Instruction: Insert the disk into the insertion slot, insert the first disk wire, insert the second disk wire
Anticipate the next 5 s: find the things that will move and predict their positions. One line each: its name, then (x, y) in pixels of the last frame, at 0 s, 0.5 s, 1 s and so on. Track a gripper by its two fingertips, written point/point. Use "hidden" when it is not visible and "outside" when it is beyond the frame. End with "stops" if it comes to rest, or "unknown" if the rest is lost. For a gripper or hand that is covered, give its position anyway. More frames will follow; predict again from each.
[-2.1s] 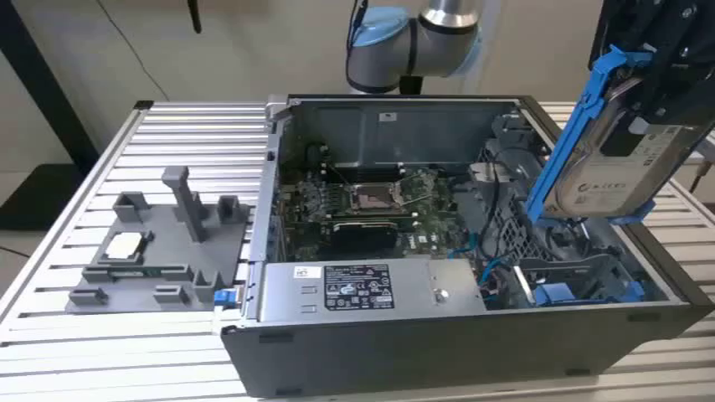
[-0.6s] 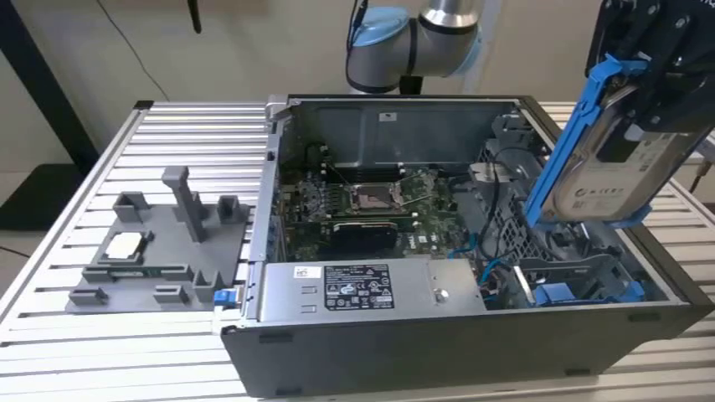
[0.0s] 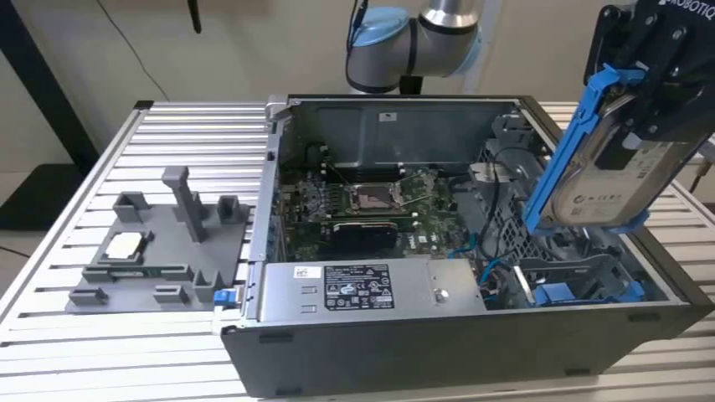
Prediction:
hard disk in blue caddy: (614, 161) (613, 169) (612, 177) (611, 184) (610, 191) (609, 196) (607, 201) (605, 207) (602, 212) (600, 217) (598, 222)
gripper: (591, 148)/(607, 164) (591, 156)/(607, 173) (591, 163)/(607, 180) (591, 169)/(607, 187) (591, 175)/(606, 192) (590, 180)/(605, 198) (589, 185)/(604, 203) (587, 190)/(602, 208) (586, 194)/(600, 212) (584, 198)/(598, 216) (582, 203)/(596, 221)

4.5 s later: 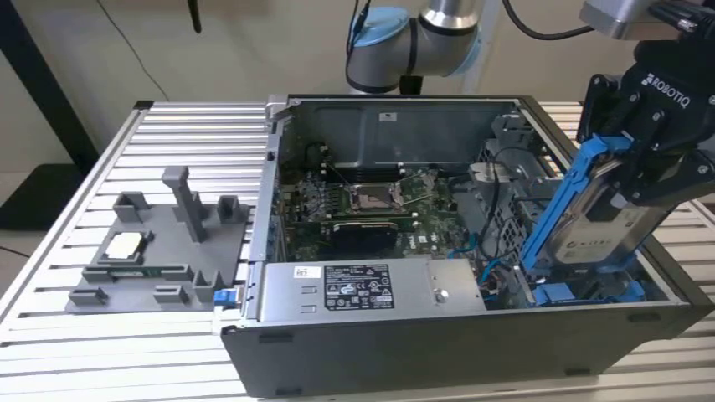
hard disk in blue caddy: (600, 217) (598, 222) (596, 226) (594, 231) (592, 236) (589, 241) (586, 246) (584, 249) (583, 250) (582, 251) (577, 260)
gripper: (584, 198)/(598, 216) (582, 203)/(596, 221) (582, 207)/(595, 225) (582, 212)/(595, 229) (579, 218)/(592, 236) (575, 224)/(587, 242) (571, 230)/(583, 248) (569, 233)/(581, 251) stops

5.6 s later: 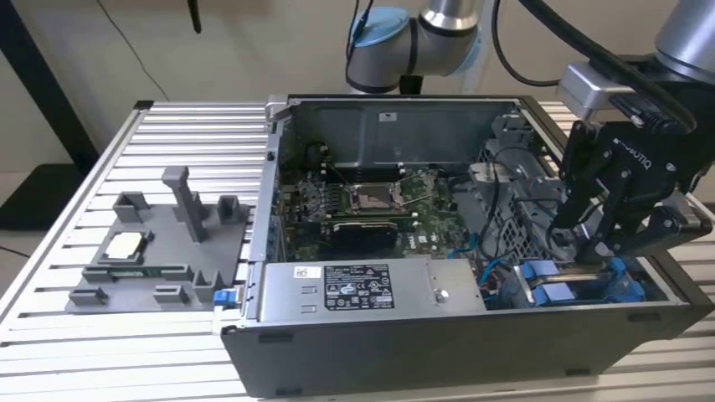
gripper: (565, 229)/(584, 258) (564, 226)/(586, 259) (568, 220)/(591, 253) (572, 212)/(596, 245) (573, 206)/(596, 239) (571, 198)/(593, 229) (567, 193)/(589, 223) (564, 191)/(585, 220) (561, 188)/(581, 217) stops

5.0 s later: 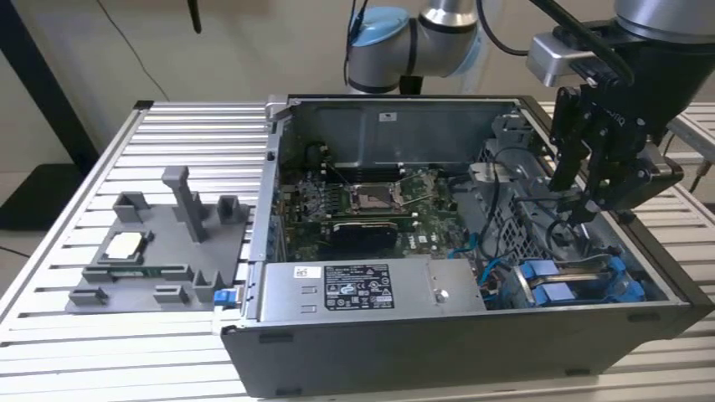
gripper: (559, 190)/(580, 218) (559, 190)/(580, 218) (562, 196)/(575, 214) (566, 202)/(571, 208) (566, 202)/(570, 208) (566, 202)/(570, 208) (567, 203)/(571, 210) (570, 208)/(575, 214) (573, 213)/(578, 220) stops

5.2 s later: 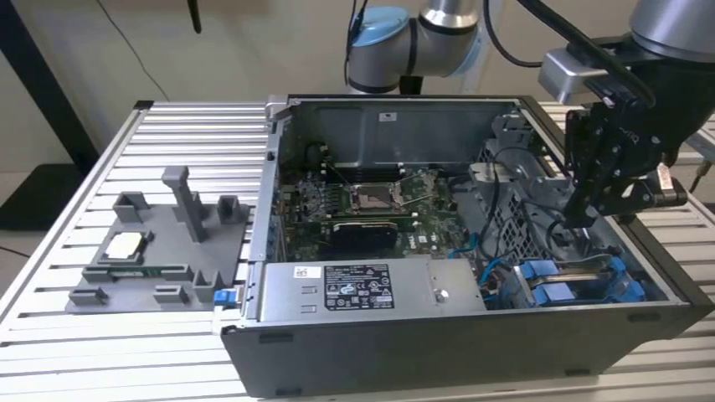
black disk wire: (545, 208) (545, 208) (545, 208) (544, 209) (544, 210) (543, 211) (541, 214) (539, 218) (537, 221) stops
gripper: (575, 216)/(580, 223) (575, 217)/(580, 224) (574, 217)/(579, 224) (573, 219)/(577, 225) (572, 219)/(576, 226) (571, 220)/(576, 226) (571, 223)/(576, 230) (571, 229)/(576, 236) (570, 233)/(575, 240) stops

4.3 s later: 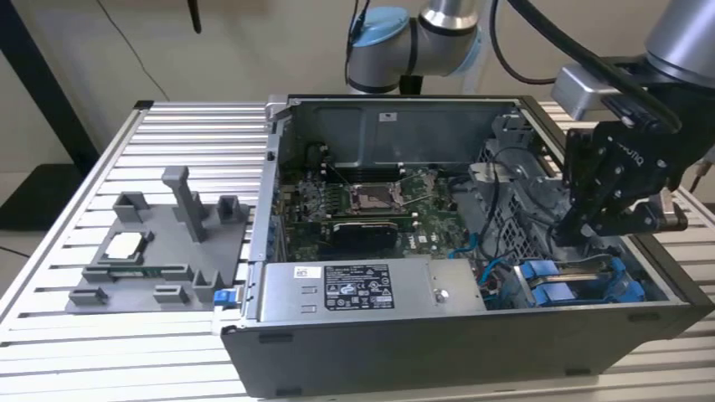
black disk wire: (536, 222) (536, 223) (534, 224) (533, 226) (531, 227) (530, 228) (528, 230) (528, 231) (530, 234) (532, 237) (535, 240)
gripper: (568, 234)/(573, 241) (566, 235)/(571, 242) (564, 236)/(568, 243) (561, 238)/(566, 245) (559, 238)/(564, 245) (557, 239)/(561, 246) (555, 240)/(559, 247) (553, 242)/(557, 249) (556, 246)/(561, 253) (562, 247)/(567, 255) (573, 250)/(578, 258)

